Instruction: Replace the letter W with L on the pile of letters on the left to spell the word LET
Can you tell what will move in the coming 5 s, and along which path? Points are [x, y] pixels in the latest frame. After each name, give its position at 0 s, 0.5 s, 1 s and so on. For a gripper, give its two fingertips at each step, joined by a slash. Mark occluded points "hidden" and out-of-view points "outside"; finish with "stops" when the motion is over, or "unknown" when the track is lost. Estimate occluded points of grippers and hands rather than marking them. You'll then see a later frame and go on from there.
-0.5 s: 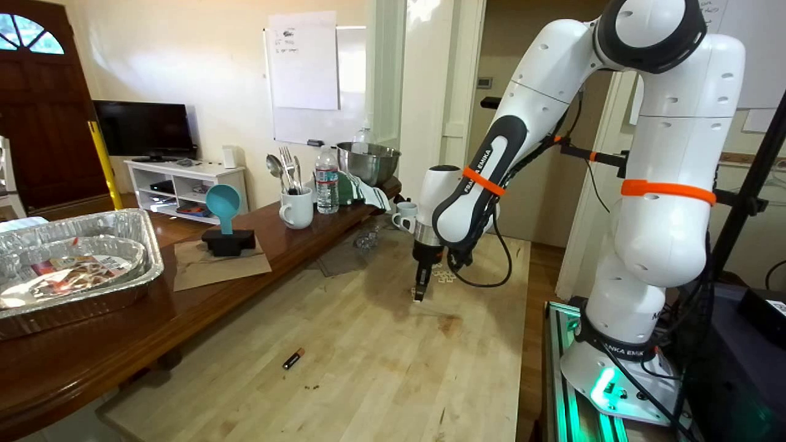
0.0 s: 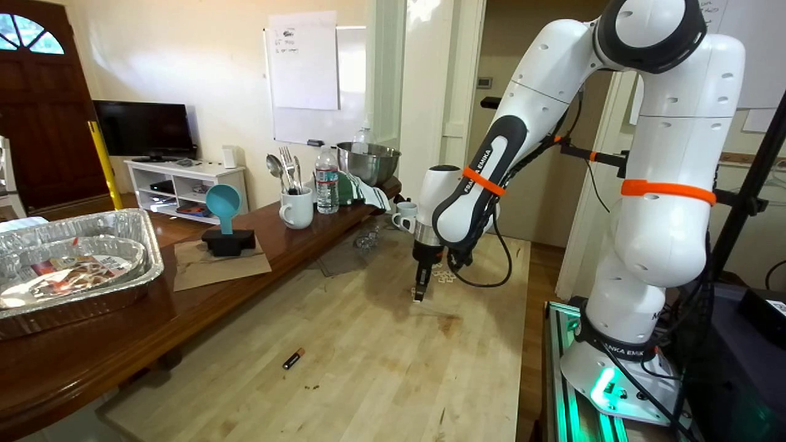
gripper: [419, 299]/[419, 299] [419, 299]/[419, 299] [419, 299]/[419, 299] [418, 298]/[418, 298] [418, 298]/[418, 298] [418, 298]/[418, 298] [417, 298]/[417, 298] [416, 297]/[416, 297] [413, 293]/[413, 293] [413, 286]/[411, 291] [417, 276]/[413, 290]

